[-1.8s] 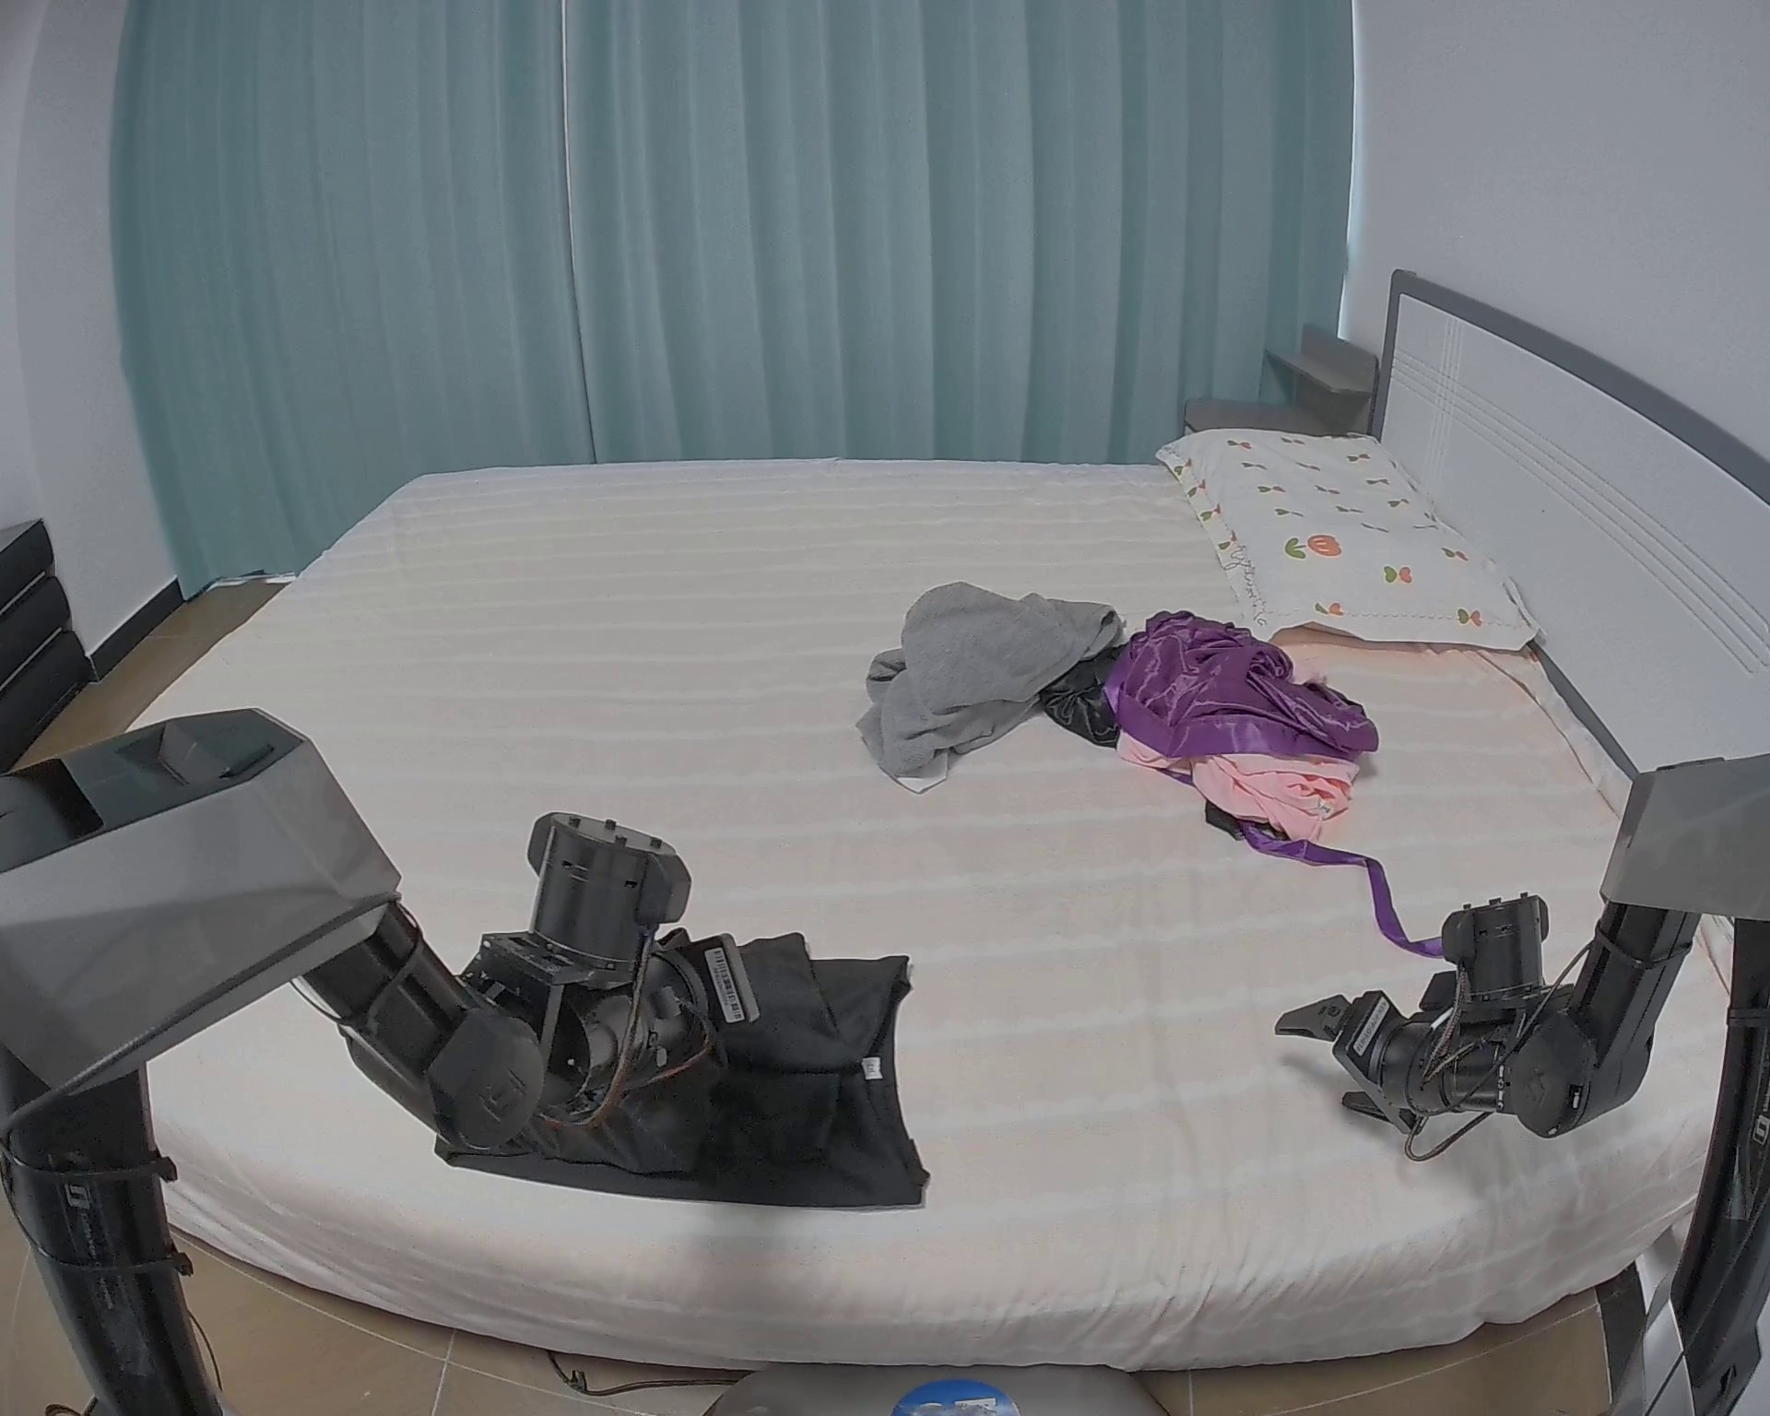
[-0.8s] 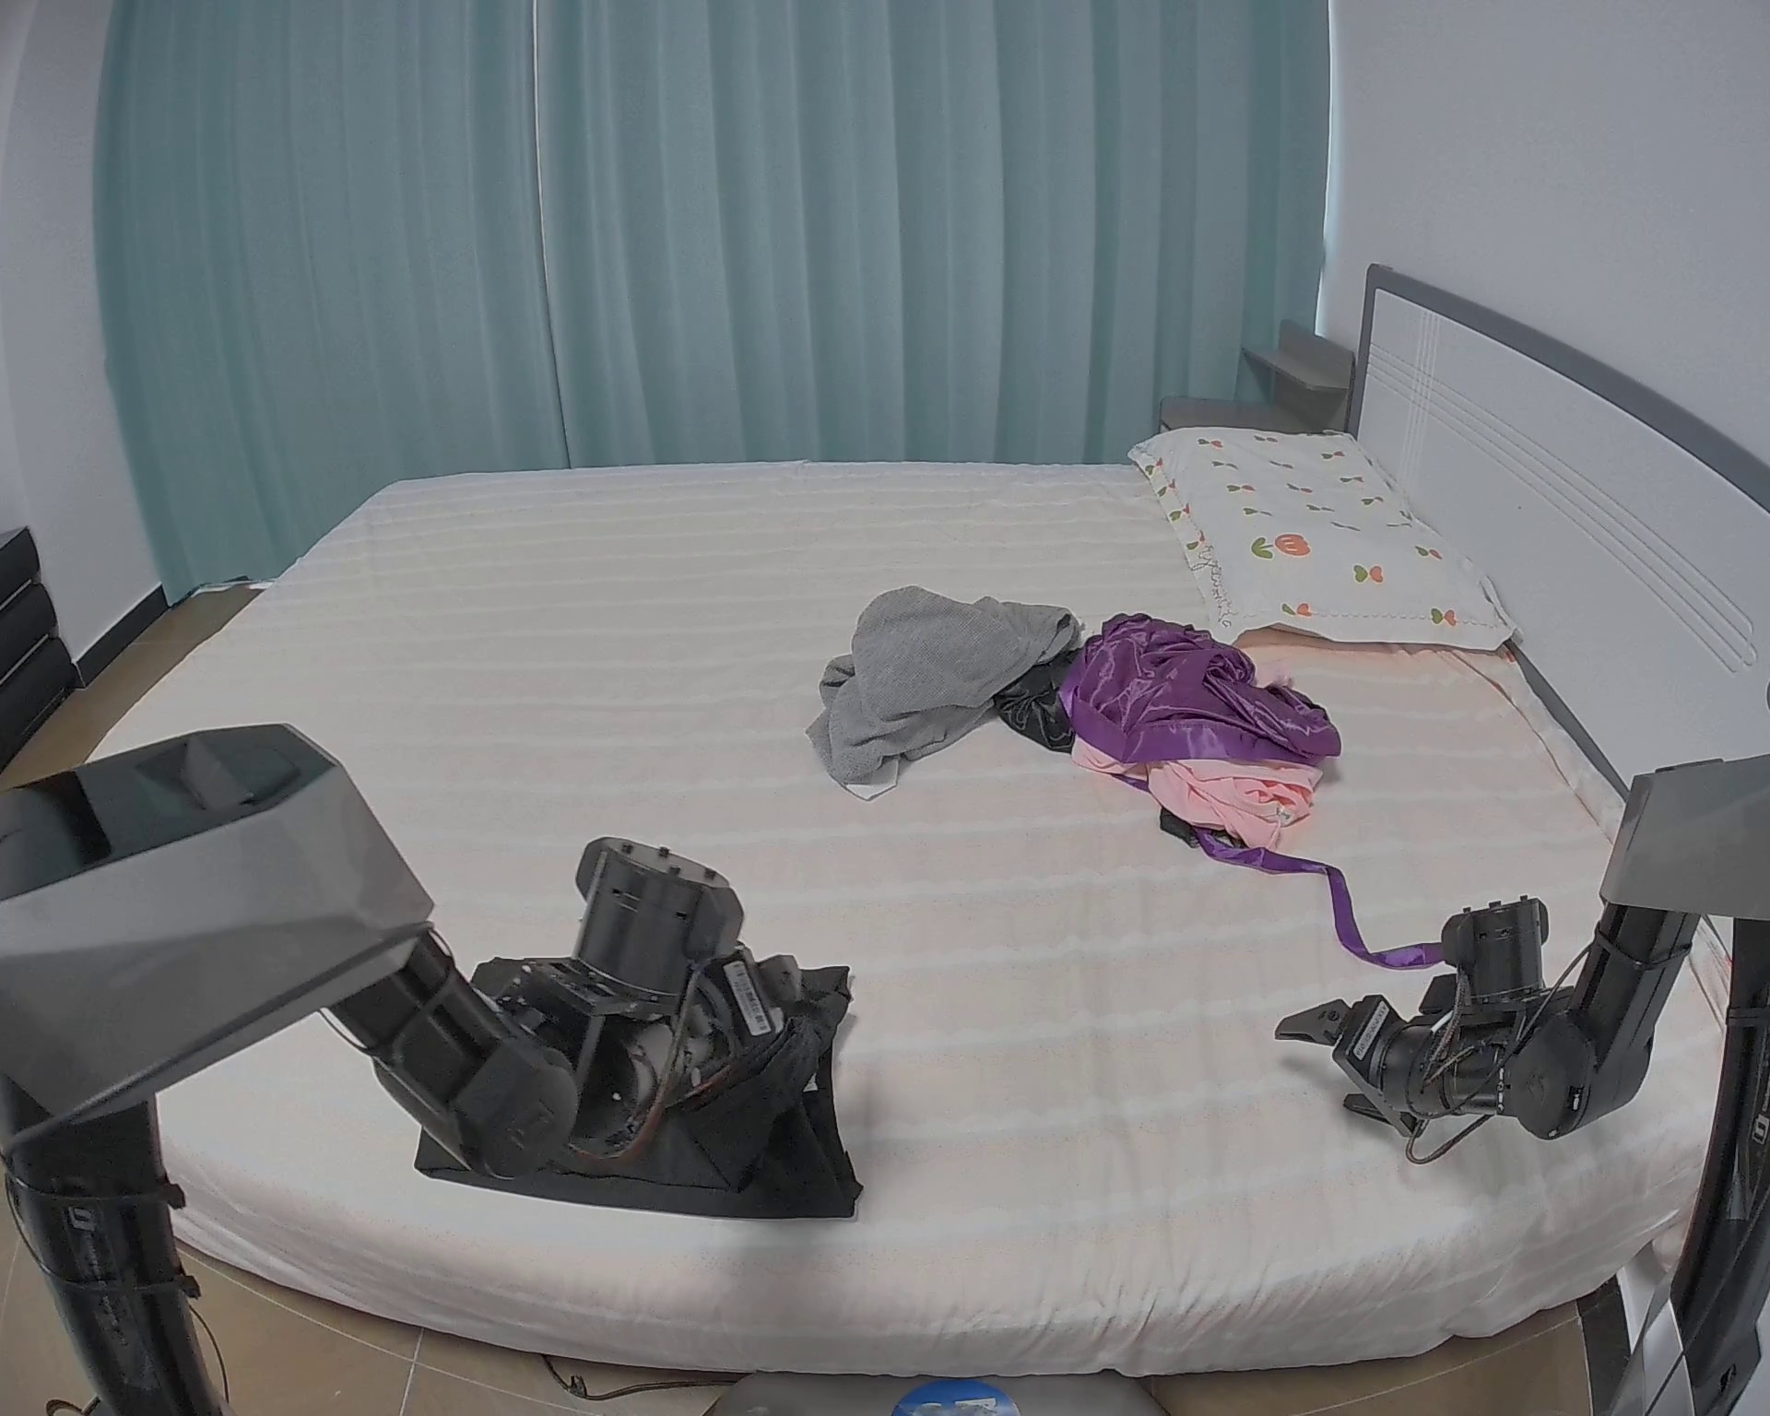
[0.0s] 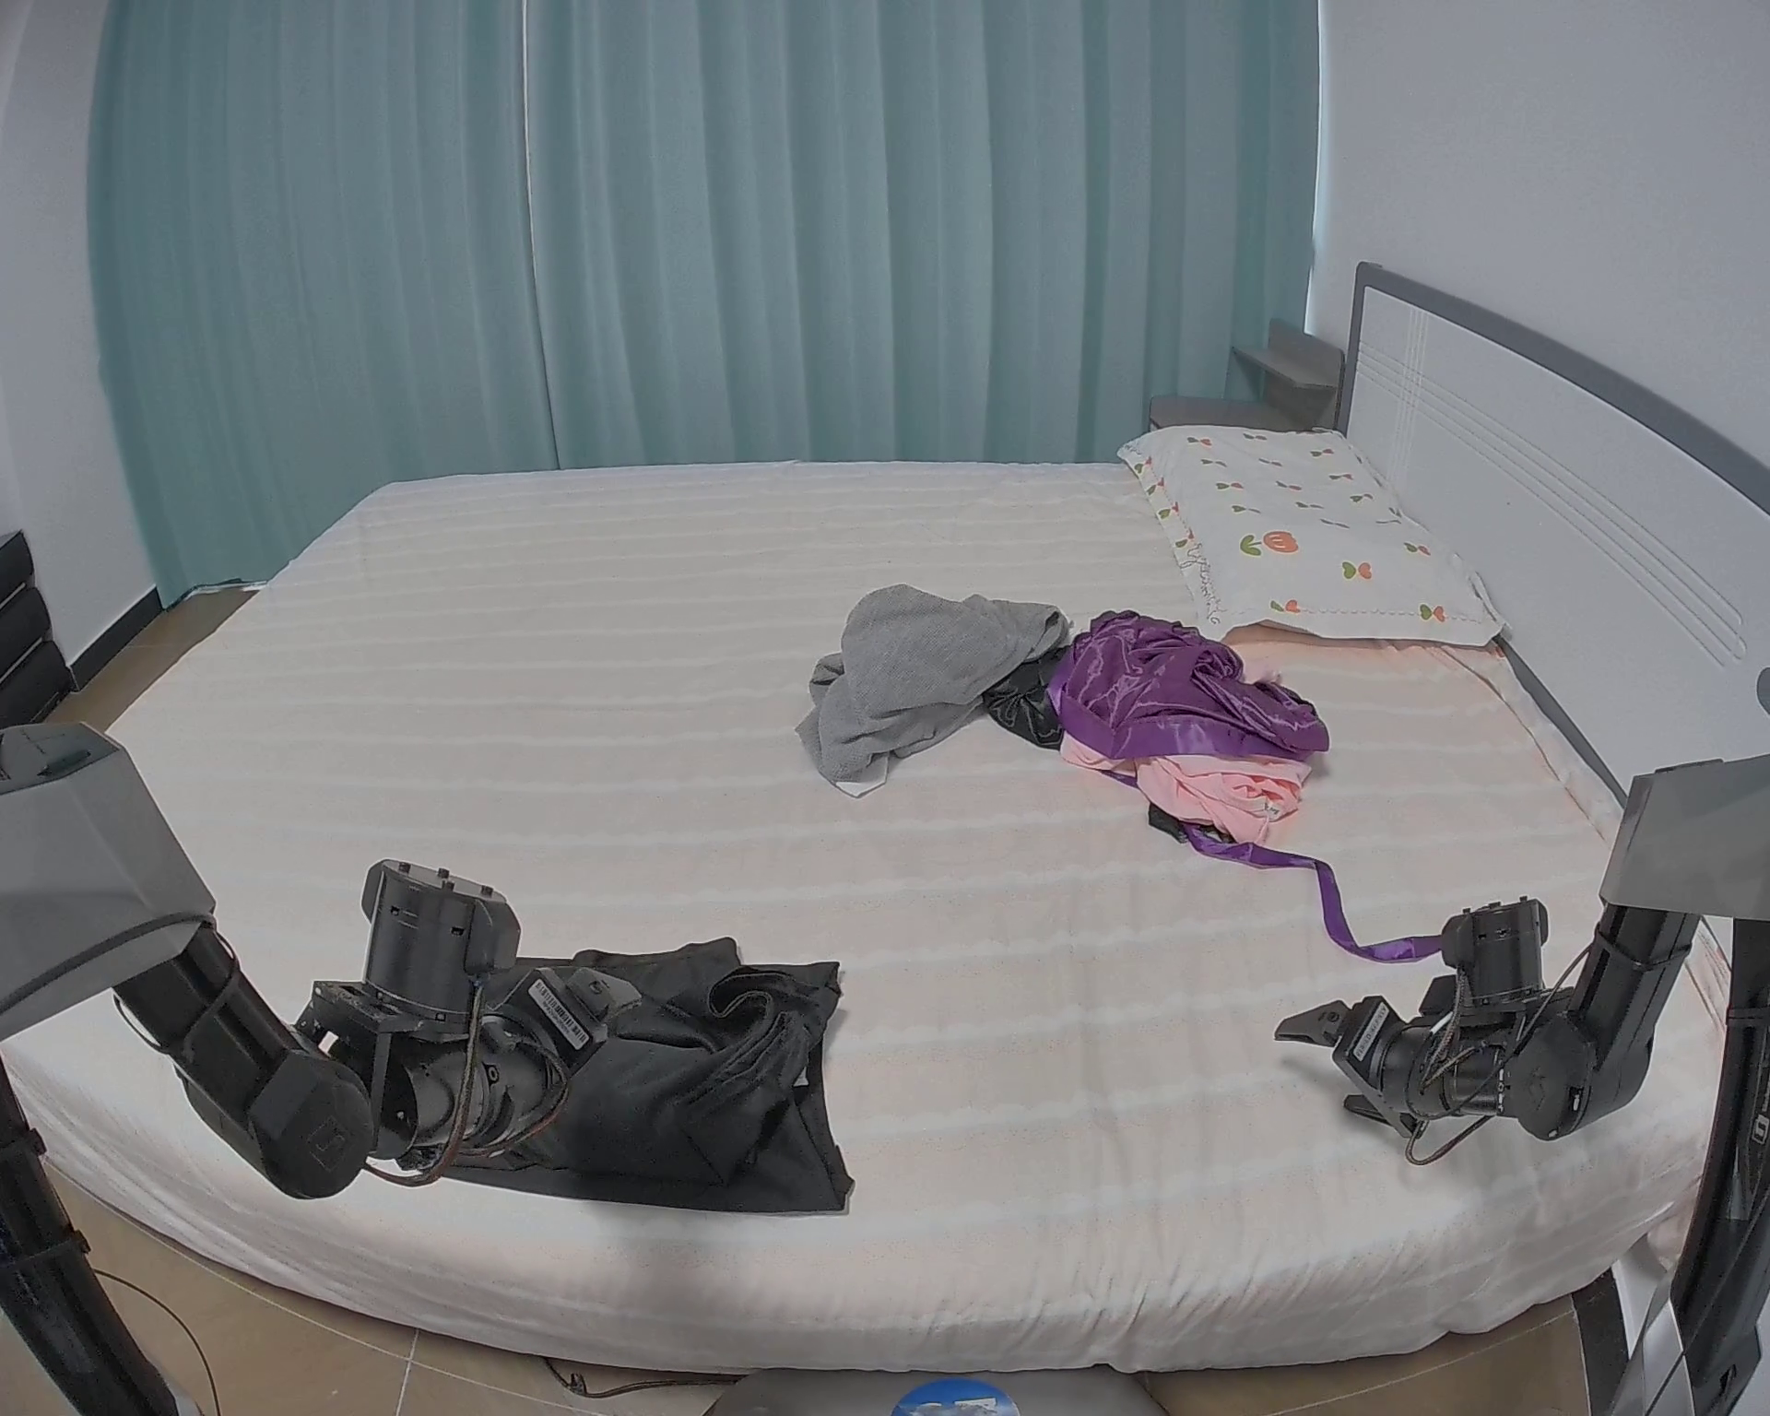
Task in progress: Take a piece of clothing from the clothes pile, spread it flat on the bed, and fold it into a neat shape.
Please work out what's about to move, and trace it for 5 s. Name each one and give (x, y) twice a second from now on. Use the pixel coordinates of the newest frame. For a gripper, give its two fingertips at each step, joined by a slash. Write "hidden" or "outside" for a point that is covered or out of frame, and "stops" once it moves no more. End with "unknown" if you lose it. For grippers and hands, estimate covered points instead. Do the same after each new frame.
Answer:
black garment: (631, 1084) (705, 1087) (832, 1090) (931, 1097) (990, 1101) stops
robot's left gripper: (539, 1094)/(630, 1000) (546, 1122)/(624, 1025) (553, 1159)/(631, 1067) (556, 1166)/(635, 1075) (559, 1164)/(639, 1074) (561, 1164)/(640, 1074) (560, 1166)/(640, 1077) stops
robot's right gripper: (1284, 1033)/(1349, 1102) (1285, 1034)/(1351, 1104) (1284, 1027)/(1349, 1098) (1201, 1050)/(1287, 1108) (1111, 1087)/(1226, 1111) (1092, 1111)/(1212, 1120) (1155, 1134)/(1274, 1142) (1231, 1122)/(1347, 1128) (1168, 1094)/(1275, 1114) (1230, 1147)/(1236, 1148) (1210, 1143)/(1298, 1149)

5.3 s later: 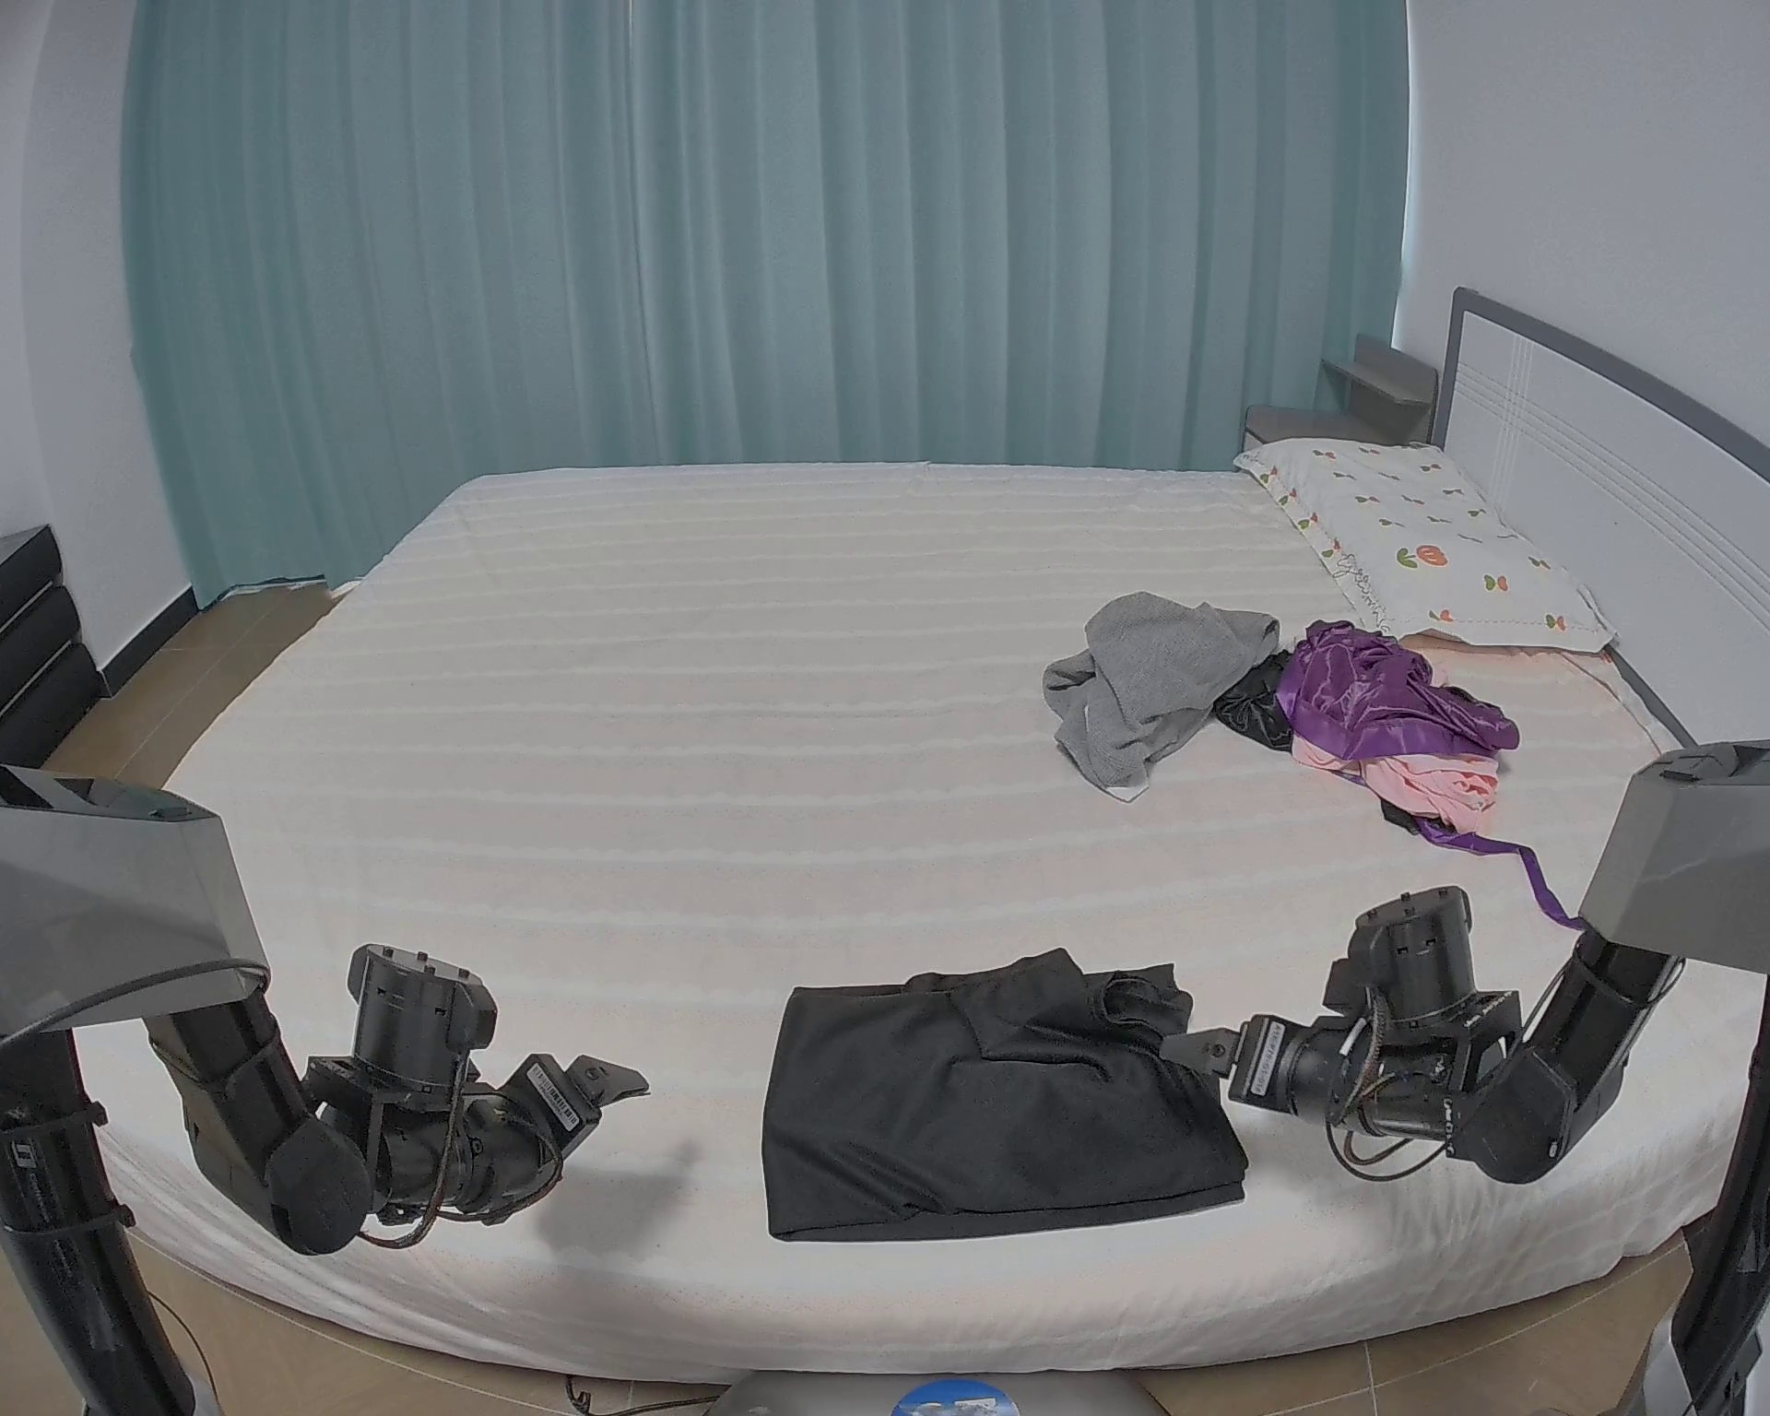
robot's left gripper: (557, 1172)/(641, 1087) (557, 1174)/(641, 1089) (555, 1175)/(641, 1091) (556, 1178)/(643, 1097) (559, 1174)/(646, 1093) (560, 1172)/(646, 1090) (560, 1171)/(647, 1089) (579, 1130)/(665, 1045) (692, 1033)/(786, 955) (762, 1024)/(869, 969) (764, 1026)/(871, 974)
robot's right gripper: (1170, 1049)/(1272, 1081) (1025, 992)/(1132, 1028) (1001, 974)/(1105, 1011) (1097, 913)/(1186, 960) (1045, 945)/(1133, 986) (1045, 948)/(1134, 981) (1107, 970)/(1113, 972) (1179, 951)/(1183, 953) (1209, 950)/(1213, 952) stops

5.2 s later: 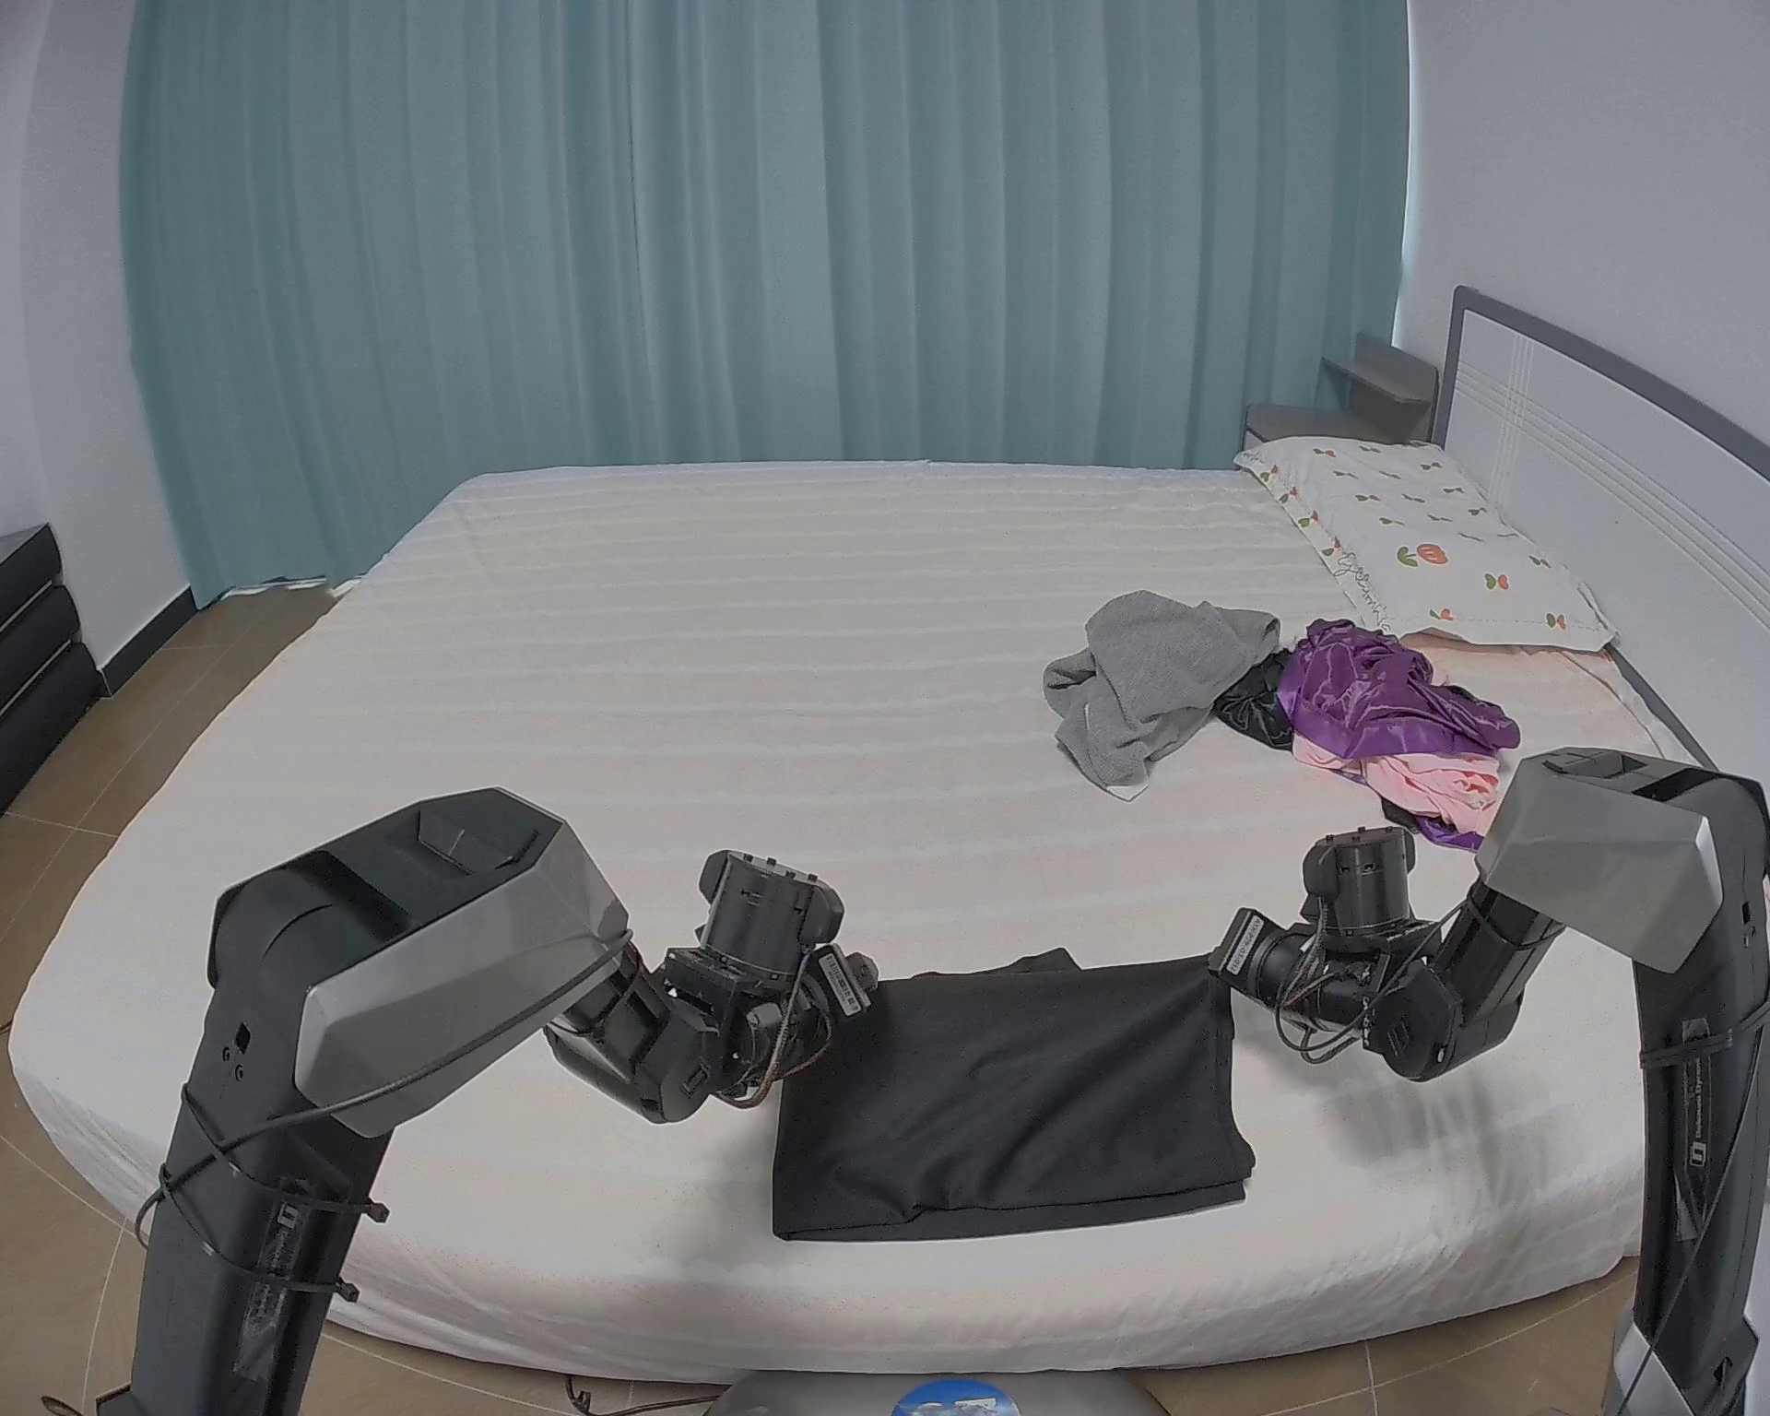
robot's left gripper: (770, 1020)/(867, 973) (807, 979)/(814, 975) (794, 989)/(801, 985) (740, 1018)/(834, 945) (695, 1065)/(781, 978) (685, 1057)/(770, 967) stops
robot's right gripper: (1220, 957)/(1224, 960) (1220, 952)/(1224, 956) (1212, 949)/(1217, 952) (1191, 942)/(1270, 996) (1213, 1075)/(1293, 1122) (1236, 1141)/(1255, 1148) (1255, 1150)/(1260, 1152) (1241, 1157)/(1284, 1168) (1203, 1021)/(1285, 1063) (1164, 935)/(1238, 987) (1199, 963)/(1203, 966)

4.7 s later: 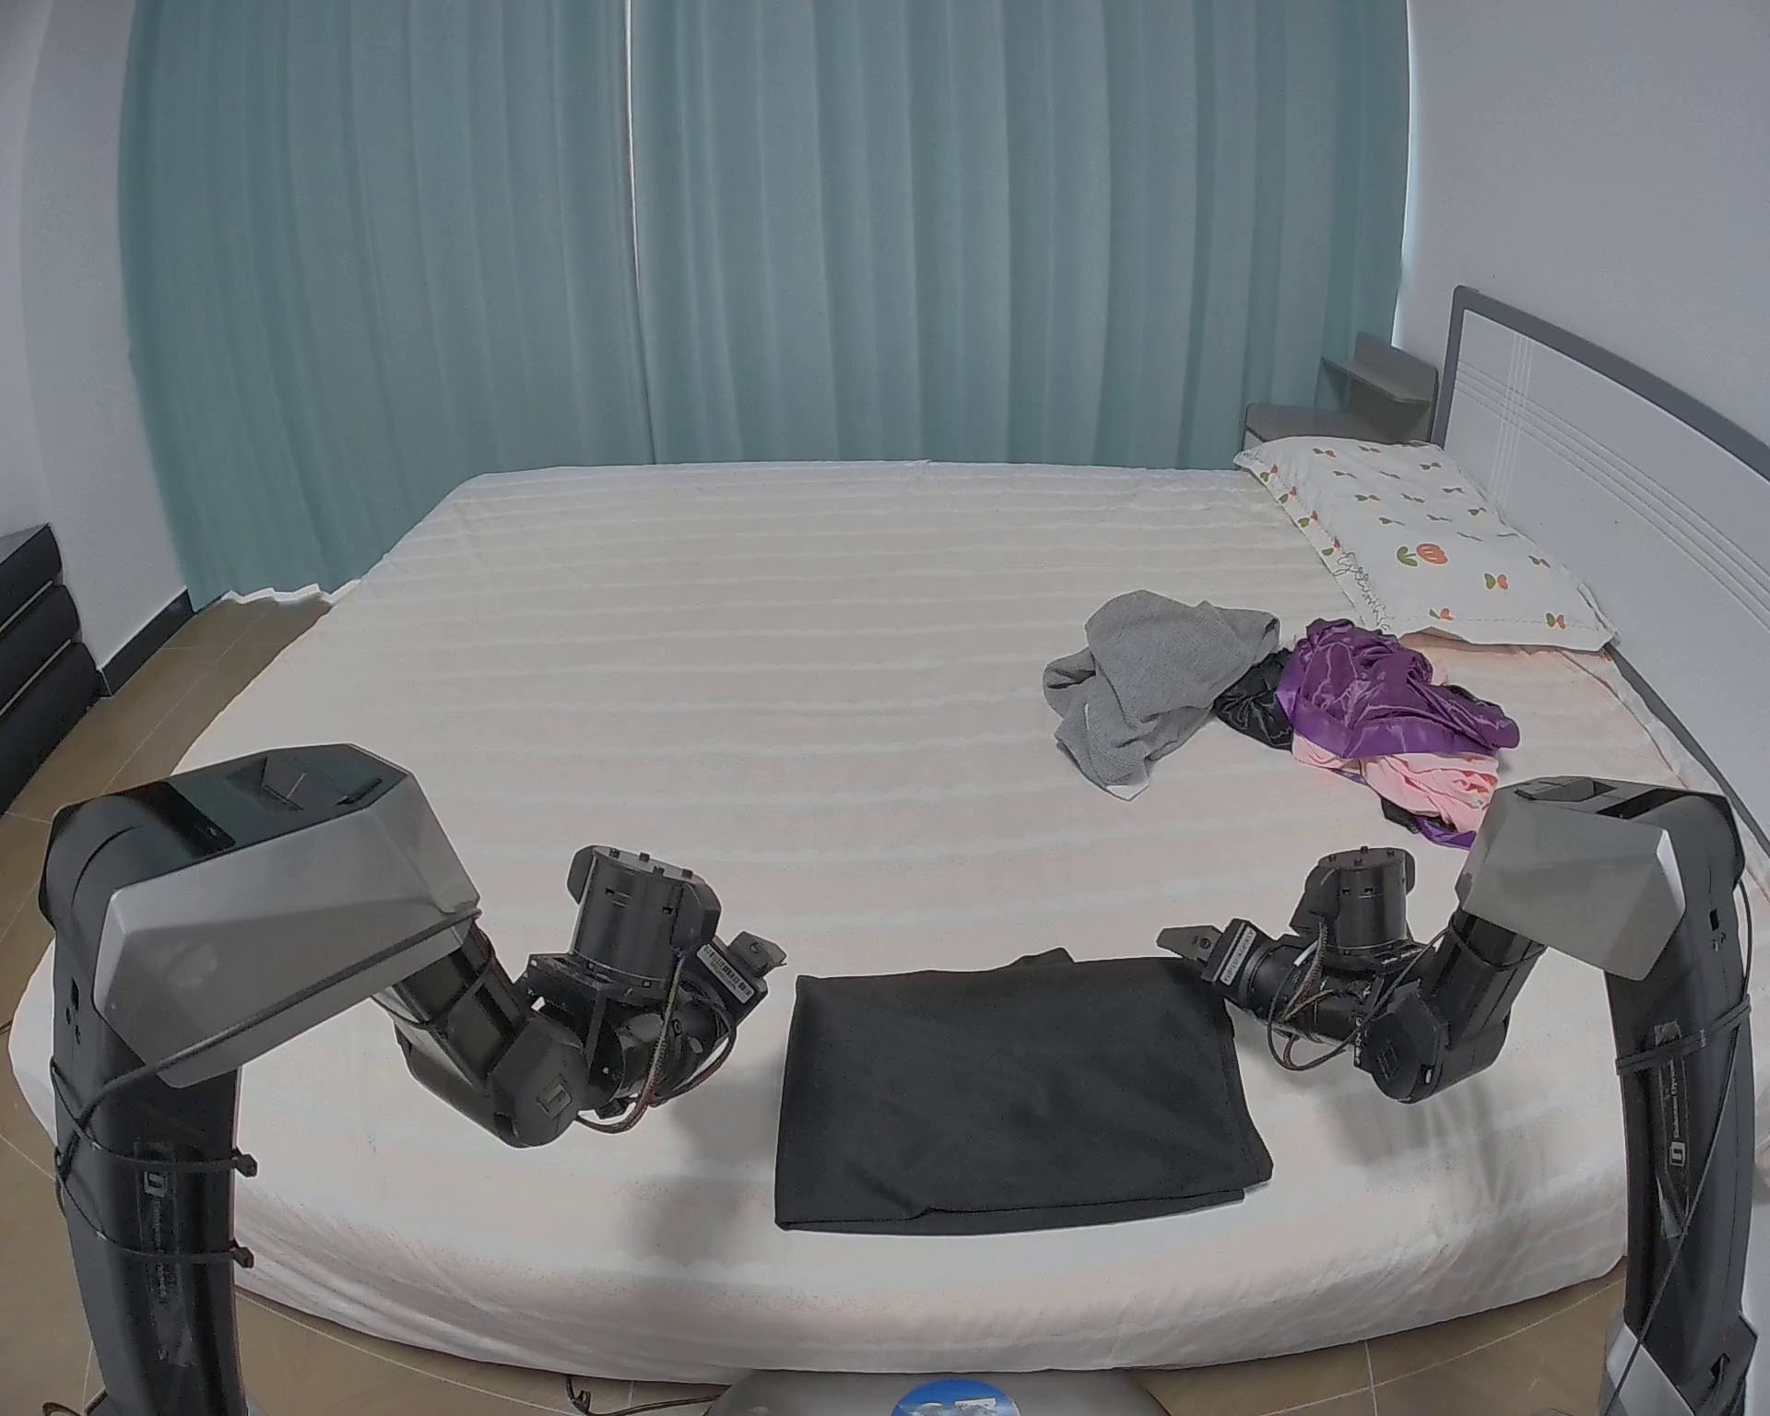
black garment: (1015, 1095) (1015, 1095) (1015, 1095) (1015, 1095) (1013, 1077) (1004, 1070) (918, 1076) (907, 1090) stops
robot's left gripper: (690, 1049)/(774, 959) (691, 1053)/(777, 964) (692, 1055)/(779, 966) (693, 1063)/(782, 975) (695, 1069)/(785, 981) (692, 1063)/(781, 974) (692, 1069)/(784, 981) (678, 1069)/(777, 993) (661, 1072)/(766, 1009) (656, 1081)/(763, 1026) (700, 1066)/(726, 1052)
robot's right gripper: (1165, 939)/(1232, 986) (1203, 963)/(1208, 966) (1202, 961)/(1211, 968) (1221, 929)/(1281, 1002) (1242, 931)/(1300, 1008) (1240, 932)/(1298, 1009) (1240, 933)/(1298, 1010) (1235, 942)/(1295, 1017) stops

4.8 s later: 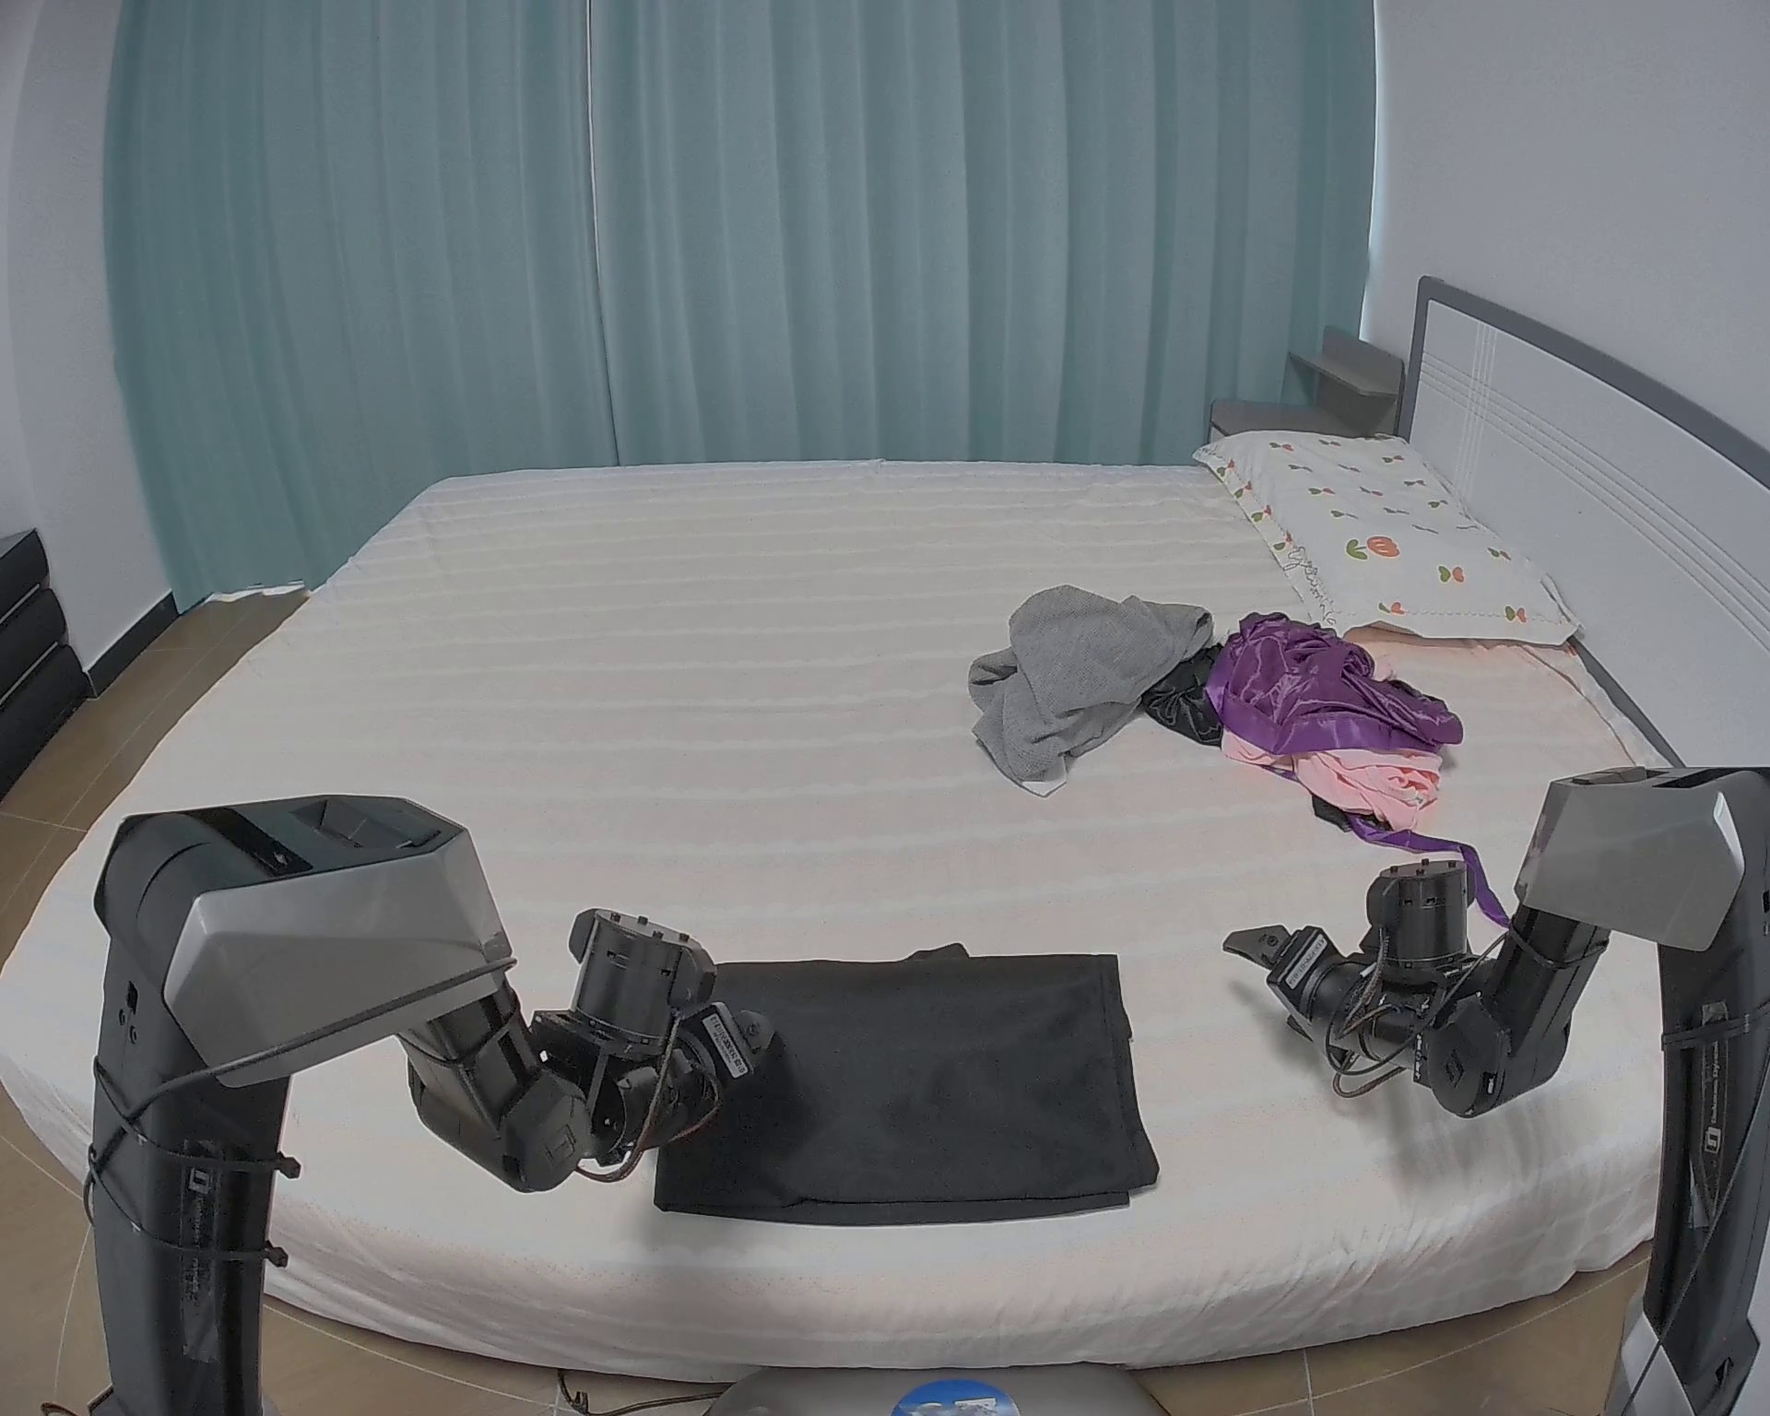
robot's left gripper: (666, 1080)/(764, 1030) (707, 1064)/(714, 1060) (704, 1069)/(711, 1066) (702, 1074)/(709, 1070) (694, 1068)/(702, 1064) (693, 1064)/(700, 1060) (687, 1067)/(695, 1063) (686, 1069)/(694, 1065) (685, 1075)/(693, 1071) (692, 1092)/(704, 1087) (639, 1116)/(749, 1060)

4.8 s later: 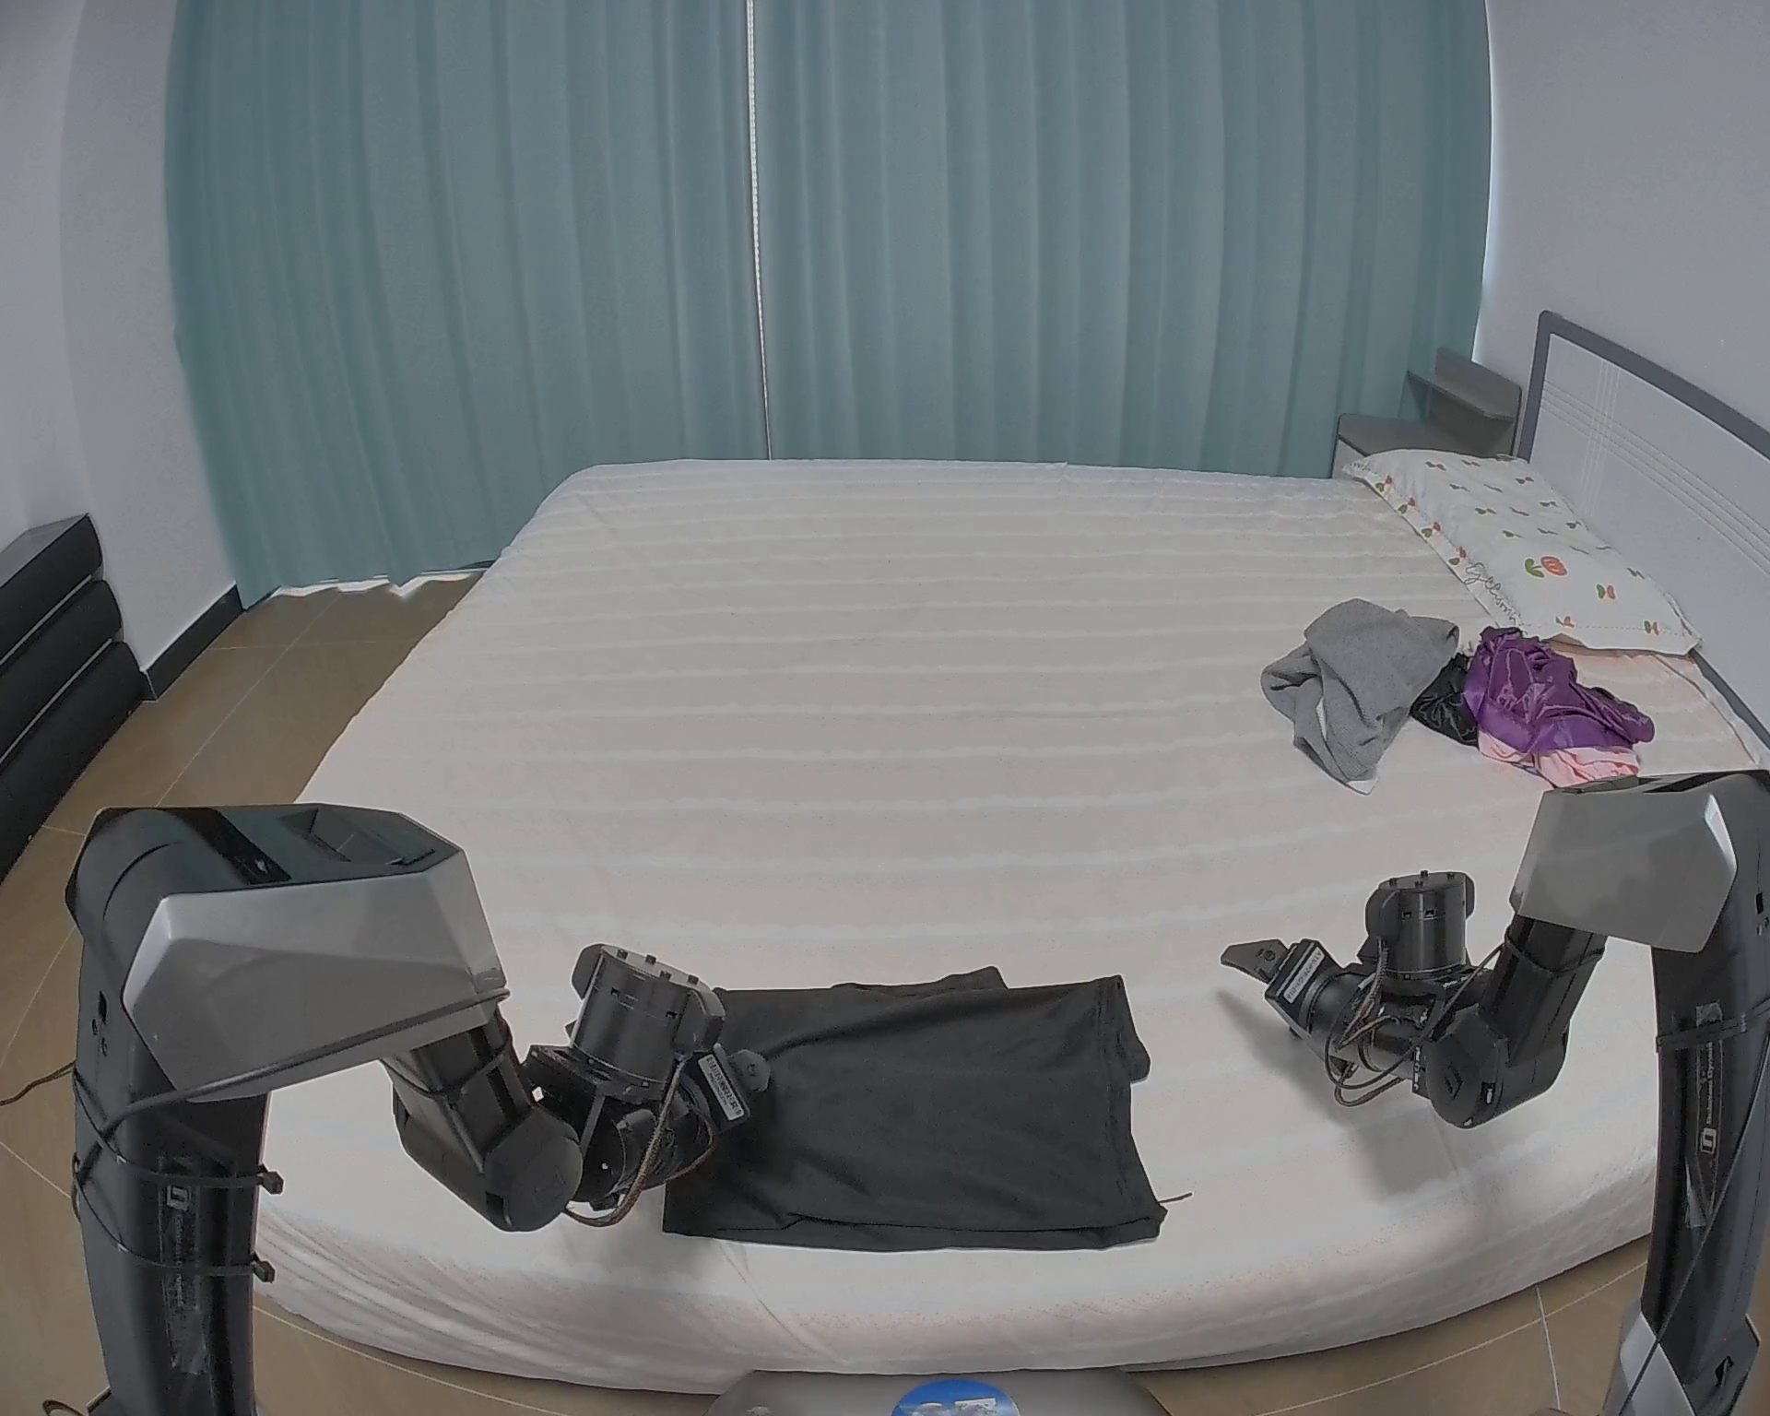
robot's left gripper: (649, 1121)/(757, 1070) (643, 1109)/(747, 1045) (600, 1061)/(688, 977) (490, 991)/(575, 890) (266, 871)/(352, 756) (30, 913)/(97, 823) outside outside outside (29, 1152)/(143, 1192) (60, 1160)/(175, 1216)
robot's right gripper: (1229, 958)/(1293, 1027) (1229, 958)/(1293, 1027) (1242, 940)/(1304, 1011) (1276, 916)/(1347, 989) (1437, 864)/(1522, 907) (1593, 1044)/(1672, 1036) (1733, 1126)/outside outside (1716, 1135)/outside (1688, 1164)/outside (1683, 1169)/outside

